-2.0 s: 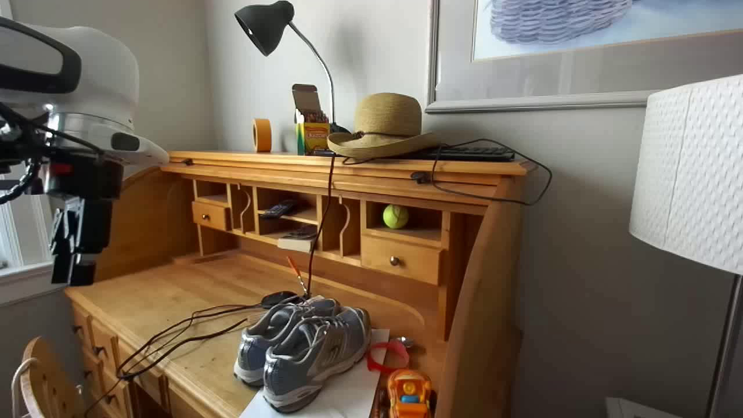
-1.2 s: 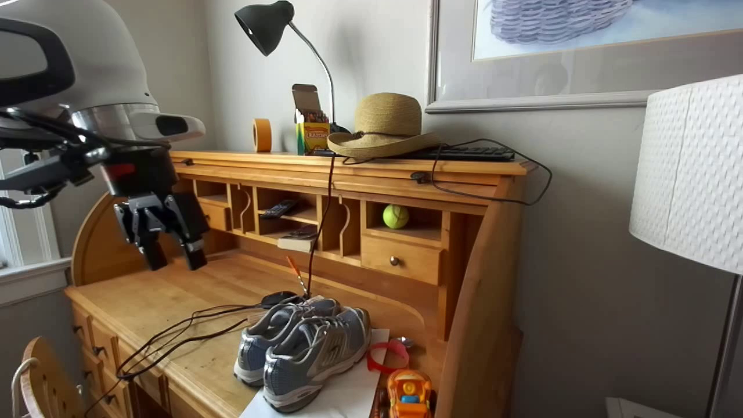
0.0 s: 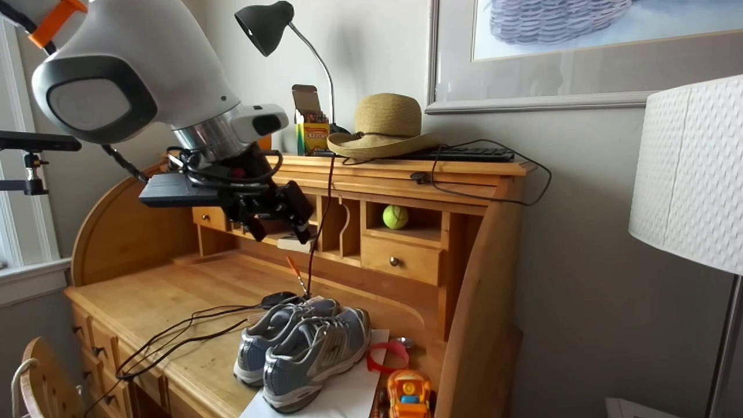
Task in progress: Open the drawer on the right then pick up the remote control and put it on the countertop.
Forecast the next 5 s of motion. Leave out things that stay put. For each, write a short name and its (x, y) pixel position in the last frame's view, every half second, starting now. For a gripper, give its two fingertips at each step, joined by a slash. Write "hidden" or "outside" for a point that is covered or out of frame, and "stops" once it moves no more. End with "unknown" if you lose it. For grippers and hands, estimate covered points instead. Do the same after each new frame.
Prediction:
gripper: (304, 239)/(263, 238) (341, 231)/(304, 230) (371, 249)/(331, 245) (408, 294)/(368, 288) (399, 291)/(361, 286) (396, 275)/(359, 272) (392, 280)/(357, 278) (395, 273)/(364, 276) (396, 275)/(365, 280) (407, 280)/(374, 285) (406, 269)/(378, 273)

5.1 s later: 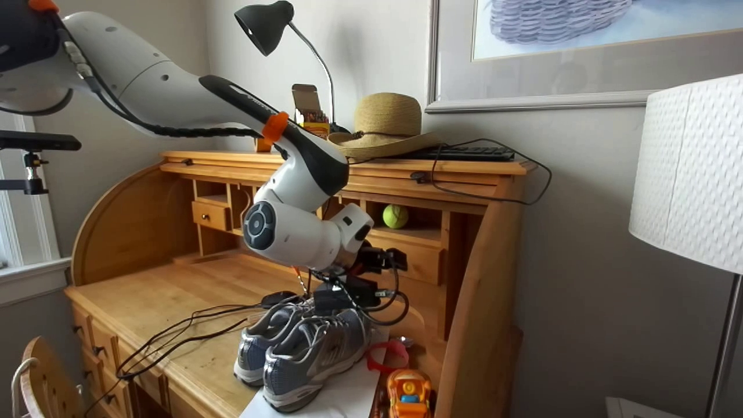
small wooden drawer with knob: (402, 257) (402, 257) (401, 257) (399, 260) (395, 263) (392, 265) (388, 268) stops
gripper: (404, 267)/(380, 271) (400, 264)/(391, 265) (398, 265)/(390, 266) (396, 266)/(388, 267) (386, 274)/(377, 274) (380, 278)/(372, 278) (376, 283)/(367, 283) (385, 299)/(363, 296) (366, 307)/(331, 305) (337, 282)/(299, 295) (300, 261)/(261, 285)

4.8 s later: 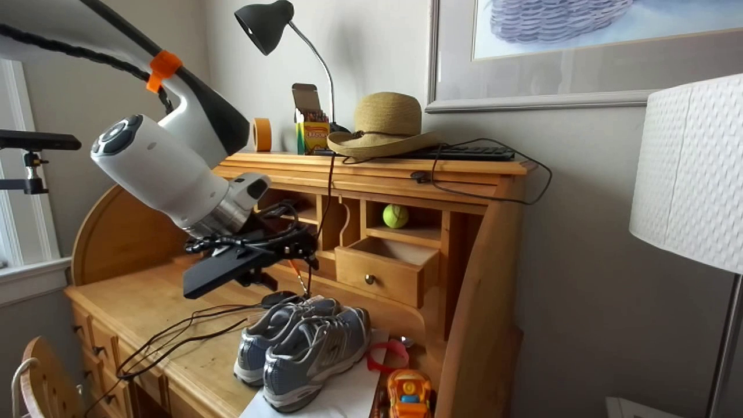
gripper: (315, 267)/(277, 287) (292, 244)/(254, 271) (296, 218)/(261, 247) (275, 167)/(248, 197) (240, 163)/(214, 191) (237, 184)/(212, 214) (238, 185)/(214, 215) (238, 186)/(214, 216) (231, 186)/(213, 217) (231, 206)/(219, 239) (251, 229)/(241, 261)

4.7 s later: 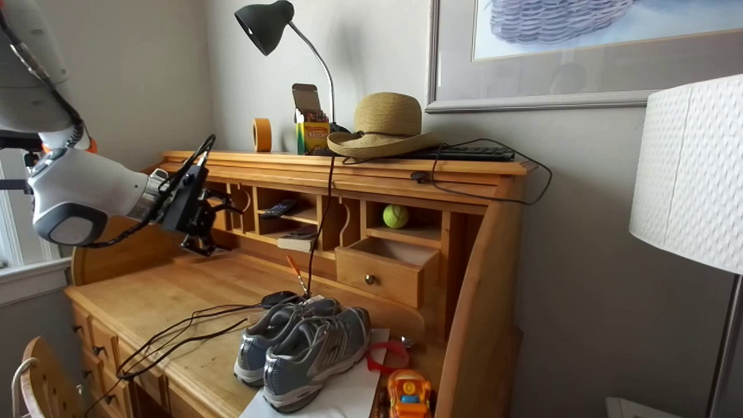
gripper: (240, 217)/(229, 250) (258, 233)/(248, 264) (258, 221)/(249, 252) (263, 208)/(257, 239) (272, 202)/(266, 233) (272, 203)/(268, 232) (271, 204)/(269, 232) (272, 200)/(270, 227) (272, 205)/(271, 223) (272, 209)/(272, 218) (257, 212)/(256, 221)

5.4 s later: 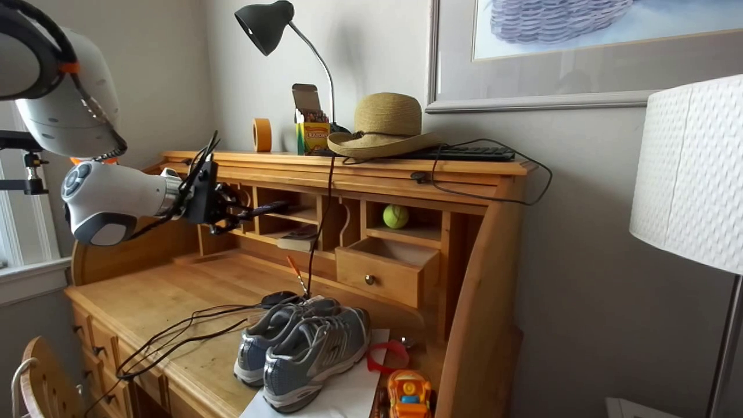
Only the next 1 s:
black remote control: (265, 209) (269, 232) (247, 304)
gripper: (250, 213)/(249, 222) (259, 194)/(258, 203) (235, 194)/(233, 204)

